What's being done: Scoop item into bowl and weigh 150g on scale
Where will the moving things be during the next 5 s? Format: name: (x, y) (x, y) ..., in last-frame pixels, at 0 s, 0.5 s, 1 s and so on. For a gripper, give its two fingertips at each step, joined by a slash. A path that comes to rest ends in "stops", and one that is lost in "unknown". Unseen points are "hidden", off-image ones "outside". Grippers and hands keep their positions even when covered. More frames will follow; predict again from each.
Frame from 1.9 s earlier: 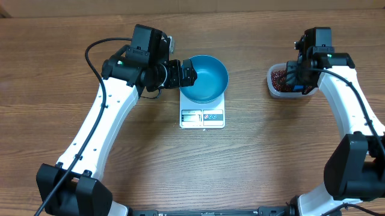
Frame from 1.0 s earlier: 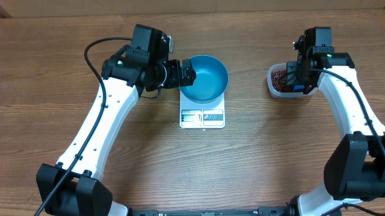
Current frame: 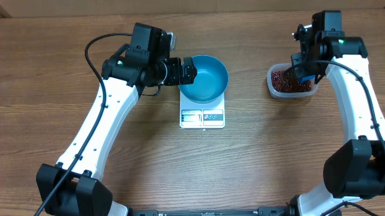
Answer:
robot's left gripper: (168, 75)/(196, 72) (169, 74)/(195, 73) (167, 74)/(190, 75) (186, 80)/(186, 80) (195, 93)/(195, 93) (205, 115)/(206, 115) (209, 118)/(209, 118) (208, 116)/(208, 116) (205, 117)/(205, 117) (206, 116)/(206, 116) (207, 114)/(207, 114)

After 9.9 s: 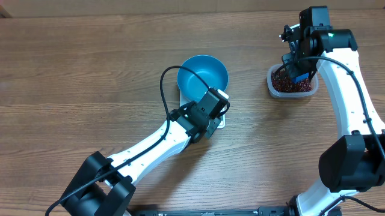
blue measuring scoop: (300, 73) (300, 73) (300, 73) (300, 73) (299, 72) (299, 71) (298, 70) (295, 65) stops
robot's left gripper: (205, 114)/(205, 114) (198, 124)/(198, 124) (197, 117)/(197, 117) (195, 119)/(195, 119) (189, 85)/(189, 85) (125, 56)/(125, 55) (130, 66)/(130, 66) (176, 96)/(176, 96) (189, 120)/(189, 120) (184, 123)/(184, 123) (185, 130)/(185, 130)

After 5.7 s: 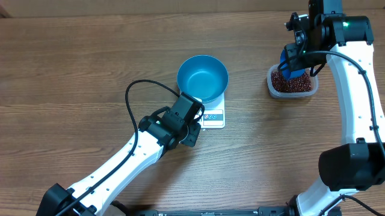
blue measuring scoop: (292, 65) (292, 65) (292, 65) (301, 63) (309, 67) (307, 77) (304, 79) (300, 81) (297, 82) stops
robot's left gripper: (182, 127)/(194, 131) (171, 128)/(199, 138) stops
robot's right gripper: (292, 62)/(292, 62) (292, 62)/(292, 62) (292, 62)/(292, 62) (301, 63)/(301, 63) (306, 61)/(306, 61) (305, 70)/(305, 70) (298, 74)/(298, 74) (291, 78)/(291, 78) (285, 80)/(285, 80) (287, 77)/(287, 77) (289, 76)/(289, 76)

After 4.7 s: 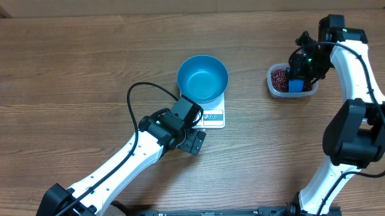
blue measuring scoop: (296, 82) (295, 81) (294, 81) (297, 79) (301, 78) (300, 75) (280, 66) (260, 57) (219, 60) (209, 65) (211, 62)
robot's right gripper: (288, 77)/(288, 77) (289, 76)/(289, 76) (295, 76)/(295, 76) (306, 76)/(306, 76) (311, 76)/(311, 76) (318, 75)/(318, 75) (326, 65)/(326, 65) (280, 52)/(280, 52) (229, 55)/(229, 55) (217, 60)/(217, 60) (217, 53)/(217, 53)

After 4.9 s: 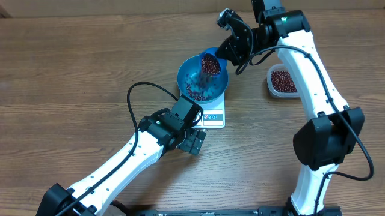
blue measuring scoop: (212, 62) (205, 63) (203, 59) (202, 56) (201, 56) (201, 51) (231, 51) (267, 53) (296, 53) (291, 49) (286, 44)
robot's right gripper: (217, 54)/(217, 54) (210, 57)/(210, 57) (211, 53)/(211, 53) (205, 57)/(205, 57) (205, 57)/(205, 57) (205, 55)/(205, 55) (230, 43)/(230, 43) (286, 45)/(286, 45) (299, 44)/(299, 44) (299, 44)/(299, 44) (291, 36)/(291, 36)

